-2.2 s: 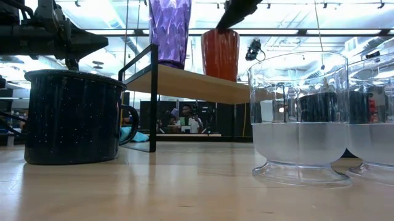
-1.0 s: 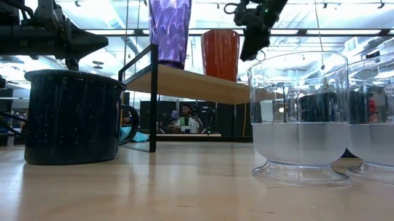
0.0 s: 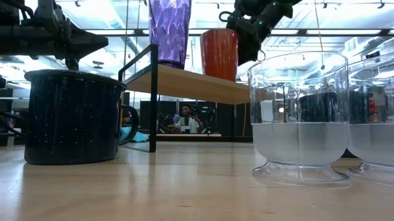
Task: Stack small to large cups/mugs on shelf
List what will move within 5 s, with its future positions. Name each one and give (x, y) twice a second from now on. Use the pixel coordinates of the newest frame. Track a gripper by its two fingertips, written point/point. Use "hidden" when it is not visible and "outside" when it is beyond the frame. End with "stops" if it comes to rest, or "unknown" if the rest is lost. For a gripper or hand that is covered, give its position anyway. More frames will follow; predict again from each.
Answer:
red cup: (219, 55) (215, 53) (215, 53) (215, 53) (212, 52) (208, 50) (207, 50) stops
robot's right gripper: (227, 66)/(229, 69) (221, 59)/(221, 62) (235, 74)/(236, 76) (225, 77)/(226, 79) (220, 70)/(220, 73) (217, 67)/(217, 70) (215, 65)/(216, 67) (218, 68)/(218, 70) (233, 73)/(232, 75) (226, 64)/(225, 67) (234, 69)/(233, 72)

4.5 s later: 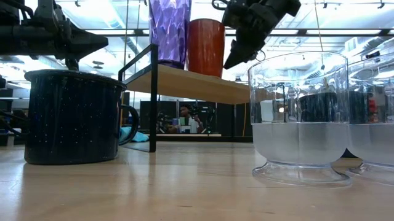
dark enamel mug: (336, 125) (336, 125) (336, 125) (336, 125) (336, 125) (334, 120) (332, 113) (303, 91) (283, 80) (264, 69) (244, 58)
robot's right gripper: (226, 64)/(225, 67) (234, 69)/(233, 72) (268, 67)/(264, 72) (316, 69)/(303, 82) (347, 91)/(331, 101) (343, 109)/(331, 111) (337, 109)/(335, 109) (315, 71)/(313, 72) (306, 48)/(305, 49) (274, 26)/(274, 27) (251, 45)/(251, 45)

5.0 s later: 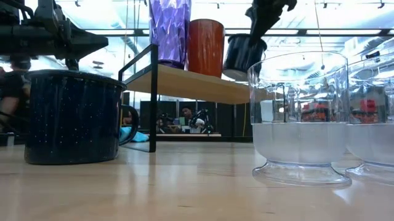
dark enamel mug: (244, 58) (244, 63) (244, 67) (237, 71) (237, 71) (237, 71) (235, 71) (229, 71) (224, 71) stops
robot's right gripper: (251, 45)/(251, 45) (246, 53)/(245, 53) (244, 55)/(243, 56) (239, 58)/(238, 58) (235, 47)/(234, 48) (254, 56)/(254, 57) (260, 73)/(261, 73) (247, 72)/(249, 73) (247, 70)/(248, 71) (238, 68)/(240, 69) (243, 72)/(244, 73)

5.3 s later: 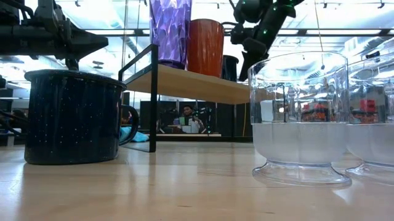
dark enamel mug: (222, 72) (218, 72) (215, 72) stops
robot's right gripper: (240, 80)/(242, 81) (232, 79)/(234, 80) (233, 79)/(235, 80) (233, 86)/(235, 88) (218, 72)/(222, 76) (223, 75)/(227, 79) (224, 79)/(228, 81) (225, 79)/(229, 81) (225, 78)/(227, 79) (240, 59)/(243, 61) (233, 12)/(234, 17)

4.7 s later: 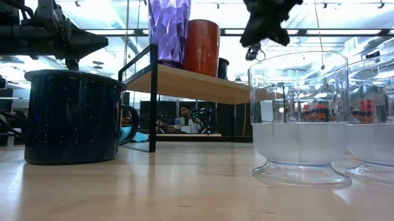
dark blue speckled mug: (77, 117) (77, 117) (77, 117) (77, 117) (77, 117) (86, 116) (100, 114) (114, 113) (104, 111) (93, 109) (87, 108)
robot's left gripper: (108, 43)/(107, 41) (108, 43)/(107, 41) (107, 41)/(106, 39) (69, 44)/(68, 43) (52, 76)/(46, 68) (66, 80)/(63, 70) (74, 106)/(72, 96) (112, 94)/(112, 81) (87, 84)/(77, 74) (91, 59)/(82, 49) (70, 46)/(57, 33)
robot's right gripper: (242, 44)/(244, 47) outside/(238, 6) (218, 6)/(218, 13) outside outside (219, 36)/(218, 38) (236, 18)/(233, 22) (259, 28)/(255, 31) outside/(238, 1) (218, 7)/(207, 24) (191, 39)/(185, 54)

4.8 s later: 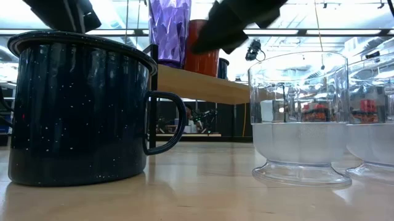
dark blue speckled mug: (87, 108) (87, 108) (87, 108) (129, 110) (171, 112) (171, 112) (182, 113) (191, 114) (209, 114) (235, 116) (254, 93)
clear footed glass: (299, 118) (299, 118) (299, 118) (299, 118) (299, 118) (299, 118) (299, 118) (299, 118) (311, 118) (335, 118) (340, 118)
robot's left gripper: (83, 47)/(72, 36) outside outside (85, 134)/(80, 130) (90, 106)/(84, 101) (95, 95)/(89, 90) (122, 92)/(120, 89) (131, 89)/(129, 85) (136, 83)/(135, 79) (119, 77)/(115, 74) (111, 75)/(107, 72)
robot's right gripper: (203, 32)/(195, 48) (189, 38)/(183, 52) (194, 47)/(187, 59) (230, 61)/(218, 71) (207, 27)/(199, 47) (195, 42)/(192, 57) (195, 66)/(193, 79) (201, 73)/(198, 89) (202, 86)/(199, 94) (206, 98)/(206, 99) (244, 63)/(243, 63)

